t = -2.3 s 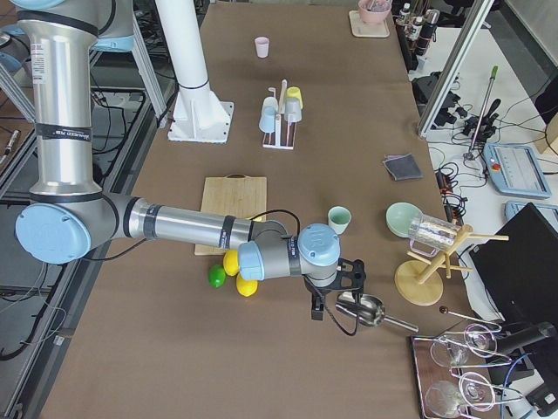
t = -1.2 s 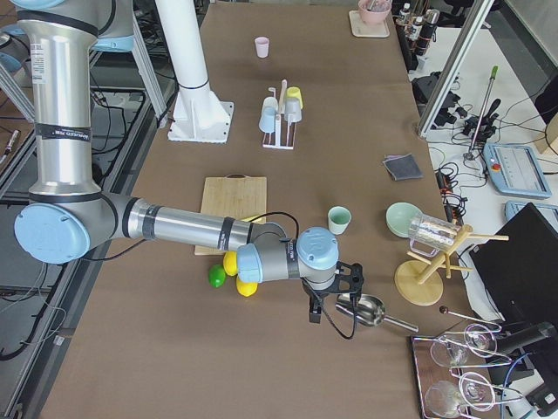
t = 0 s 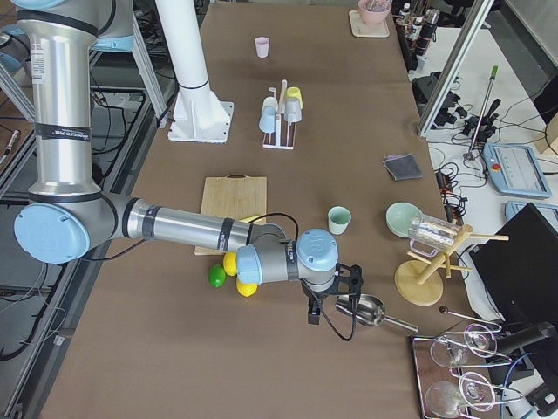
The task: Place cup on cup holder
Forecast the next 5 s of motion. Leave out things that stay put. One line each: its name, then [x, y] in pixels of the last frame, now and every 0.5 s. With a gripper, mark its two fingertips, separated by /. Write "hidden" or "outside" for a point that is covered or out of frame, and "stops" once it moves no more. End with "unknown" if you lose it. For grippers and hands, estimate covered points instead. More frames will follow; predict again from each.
robot's left gripper: outside outside outside/[298, 1] outside/[302, 9] [306, 6]/[299, 18] [298, 15]/[286, 26] [287, 28]/[273, 35] [281, 37]/[266, 42] [273, 44]/[258, 48] [269, 45]/[254, 47] [269, 45]/[254, 48]
robot's right gripper: [319, 284]/[315, 315] [318, 284]/[315, 316] [318, 285]/[315, 316] [318, 285]/[315, 316] [315, 287]/[311, 318] [317, 284]/[314, 315] [328, 267]/[328, 298] [339, 228]/[345, 255] [341, 212]/[351, 235] [341, 189]/[351, 209] [333, 182]/[349, 199]

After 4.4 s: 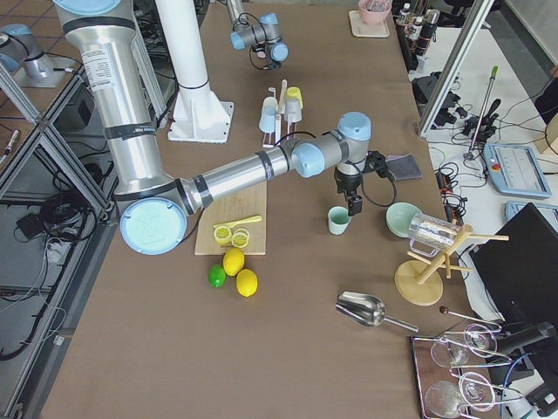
robot's right gripper: [340, 194]/[351, 215] [336, 182]/[350, 200] [327, 184]/[347, 196] [318, 189]/[340, 199] [332, 190]/[355, 197] [338, 196]/[361, 205] [333, 199]/[355, 208] [331, 202]/[353, 211] [331, 206]/[354, 214] [328, 209]/[351, 218] [327, 214]/[351, 222]

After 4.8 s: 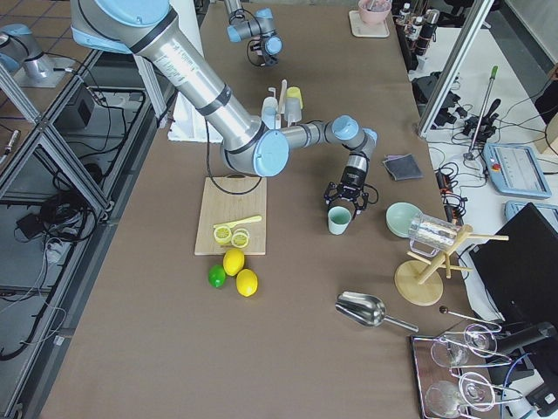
mint green cup: [339, 220] [339, 220] [339, 220] [340, 218] [343, 197] [335, 161] [330, 138] [327, 125] [324, 112] [327, 102] [317, 101]
pink cup: [262, 47] [262, 47] [262, 47] [262, 47] [266, 41] [286, 36] [302, 30] [315, 23] [327, 17] [327, 26] [319, 33]
robot's left gripper: [267, 44]/[252, 48] [267, 46]/[253, 49] [266, 46]/[253, 50] [265, 46]/[254, 49] [268, 42]/[257, 45] [288, 36]/[277, 40] [308, 27]/[297, 34] [321, 17]/[310, 25] [328, 16]/[318, 25] [330, 28]/[319, 35] [330, 37]/[318, 43]
robot's right gripper: [327, 212]/[351, 220] [327, 218]/[350, 225] [327, 219]/[350, 226] [330, 217]/[348, 223] [334, 200]/[352, 204] [329, 165]/[347, 168] [314, 141]/[331, 145] [311, 123]/[327, 129] [316, 110]/[331, 117] [317, 107]/[332, 115] [315, 104]/[330, 110]

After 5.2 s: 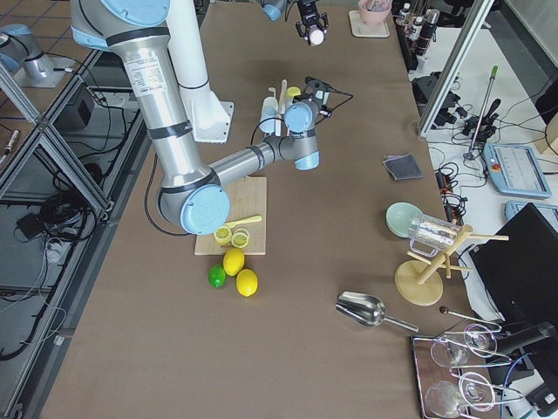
mint green cup: [312, 100] [302, 97] [297, 97] [296, 98] [295, 100] hidden hidden hidden hidden [292, 120] [292, 120]
pink cup: [316, 37] [286, 40] [274, 49] [270, 61] [268, 71] [266, 74] [265, 77] [265, 79] [266, 81] stops
robot's left gripper: [322, 42]/[309, 47] [291, 46]/[276, 48] [277, 52]/[262, 53] [280, 65]/[264, 66] [271, 74]/[256, 76] [270, 75]/[255, 79] [270, 79]/[255, 82] [270, 81]/[255, 84] [270, 83]/[256, 86] stops
robot's right gripper: [309, 100]/[325, 106] [294, 101]/[309, 106] [289, 102]/[304, 107] [288, 103]/[302, 108] [287, 104]/[302, 110] [286, 103]/[303, 110] [286, 103]/[306, 110] [292, 105]/[312, 113] [298, 124]/[318, 137] [320, 160]/[333, 182] [331, 216]/[337, 241]

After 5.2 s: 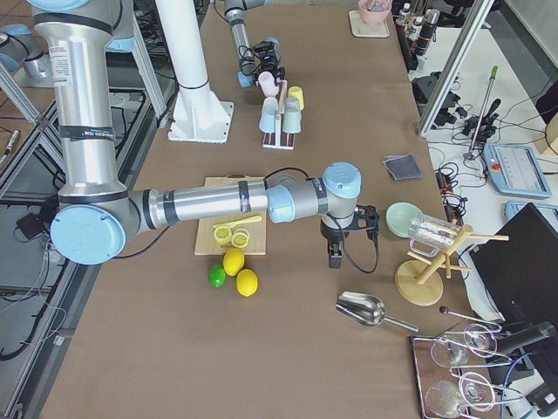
pink cup: [269, 85] [270, 86] [272, 94] stops
robot's left gripper: [274, 86]/[259, 90] [275, 86]/[260, 90] [278, 85]/[258, 89] [284, 80]/[264, 84] [308, 72]/[287, 78] [330, 76]/[311, 84] [343, 76]/[327, 86] [342, 55]/[329, 68] [342, 20]/[333, 35] [329, 6]/[324, 19] outside
robot's right gripper: [331, 238]/[333, 264] [327, 264]/[326, 293] [327, 264]/[325, 293] [323, 261]/[321, 289] [324, 251]/[323, 279] [325, 247]/[325, 275] [324, 245]/[324, 272] [320, 242]/[319, 269] [322, 240]/[322, 267] [321, 239]/[321, 266] [322, 236]/[323, 262]

